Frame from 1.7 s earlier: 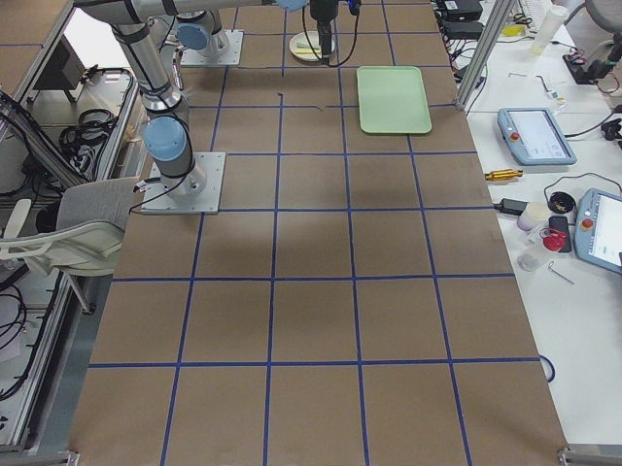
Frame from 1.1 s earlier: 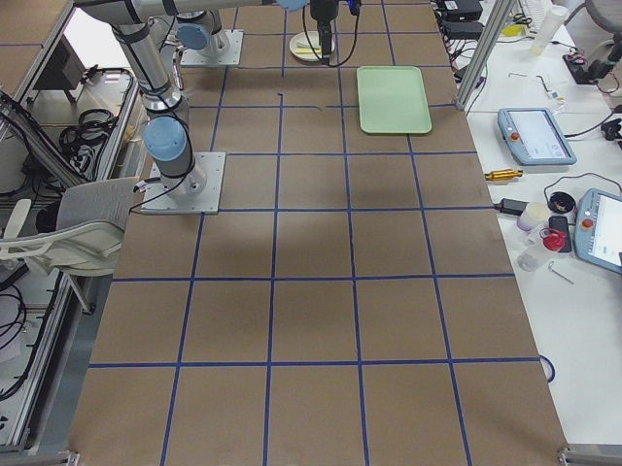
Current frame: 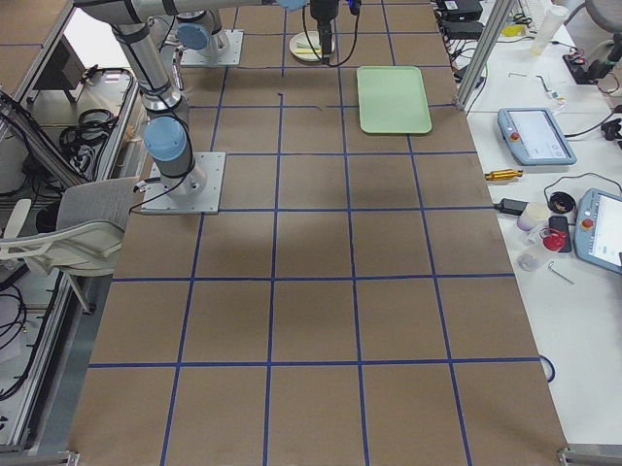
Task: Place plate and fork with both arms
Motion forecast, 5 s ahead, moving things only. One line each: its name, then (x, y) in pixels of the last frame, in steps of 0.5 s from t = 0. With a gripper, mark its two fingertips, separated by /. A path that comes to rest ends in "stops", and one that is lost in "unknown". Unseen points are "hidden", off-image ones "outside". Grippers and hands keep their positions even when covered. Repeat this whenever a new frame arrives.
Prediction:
round white plate: (311, 46) (311, 46) (311, 46) (311, 46) (311, 46) (311, 46) (311, 46) (316, 45) (327, 45) (338, 45) (361, 58)
yellow plastic fork: (310, 50) (310, 50) (310, 50) (310, 50) (310, 50) (310, 50) (310, 50) (315, 50) (327, 50) (338, 50) (361, 64)
pale green spoon: (309, 43) (309, 43) (309, 43) (309, 43) (309, 43) (309, 43) (309, 43) (314, 43) (325, 43) (336, 43) (358, 56)
robot's left gripper: outside outside outside outside outside/(325, 1) (319, 3)/(323, 15) (311, 21)/(314, 31) (308, 31)/(309, 37) (308, 35)/(308, 35) (325, 31)/(325, 32) (359, 40)/(359, 40)

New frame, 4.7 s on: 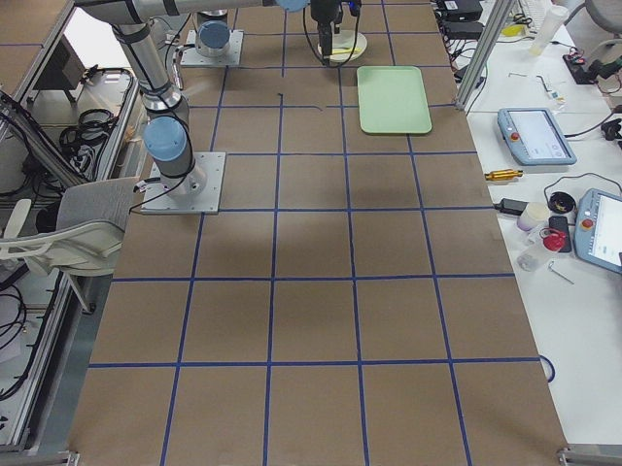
round white plate: (343, 45) (374, 68) (396, 86) (396, 91) stops
yellow plastic fork: (343, 50) (374, 74) (396, 92) (397, 96) stops
pale green spoon: (341, 43) (371, 67) (392, 85) (390, 89) (389, 91) (389, 91) (389, 91) hidden hidden hidden hidden
robot's left gripper: (336, 34)/(336, 34) (376, 50)/(376, 51) (388, 73)/(388, 73) (383, 62)/(388, 68) (363, 14)/(369, 25) outside/(334, 2) outside/(324, 4) stops
robot's right gripper: (323, 47)/(326, 65) (323, 48)/(325, 65) (323, 47)/(326, 65) (323, 48)/(326, 65) (323, 48)/(326, 65) (326, 49)/(328, 66) (370, 52)/(373, 69) (406, 67)/(411, 84) (399, 75)/(408, 93) (401, 73)/(415, 87) (401, 84)/(414, 93)

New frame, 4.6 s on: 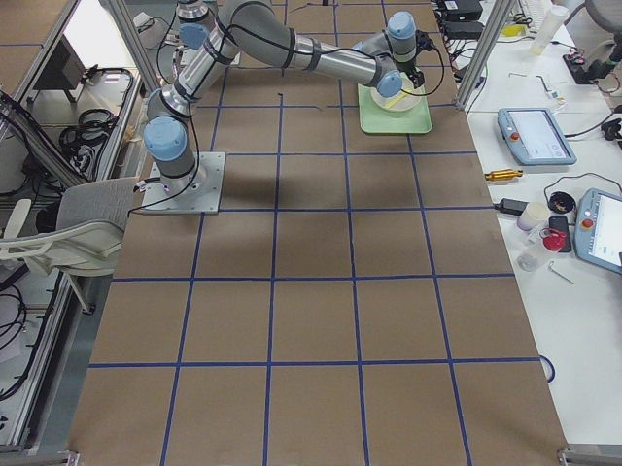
yellow plastic fork: (398, 98) (398, 98) (398, 98) (397, 98) (397, 100) (397, 101) (398, 102) (399, 103) (399, 110) (398, 119) (397, 128)
robot's right gripper: (401, 73)/(416, 86) (401, 86)/(413, 94) (402, 91)/(411, 97) (400, 93)/(408, 99) (398, 97)/(405, 102) (398, 100)/(401, 102) (400, 94)/(401, 95) (405, 99)/(407, 101) (401, 118)/(402, 119) (404, 122)/(404, 123) (399, 122)/(400, 124)

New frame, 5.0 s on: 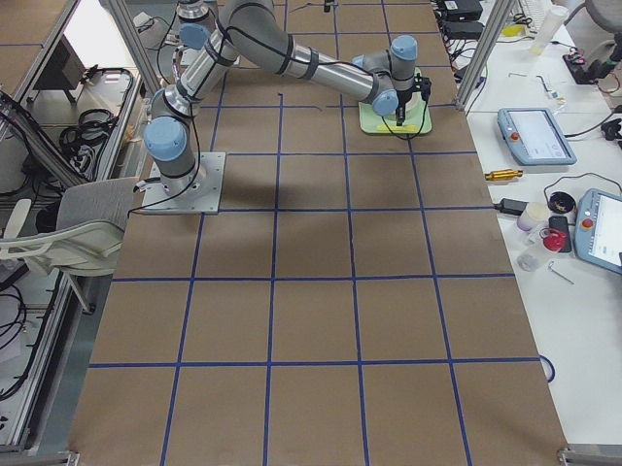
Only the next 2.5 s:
robot's left gripper: (321, 1)/(326, 12) (321, 1)/(326, 12) (320, 0)/(326, 11) outside/(325, 5) outside outside
robot's right gripper: (399, 122)/(400, 124) (390, 97)/(391, 114) (365, 71)/(366, 90) (339, 72)/(342, 91) (336, 71)/(340, 89) (341, 65)/(344, 83)

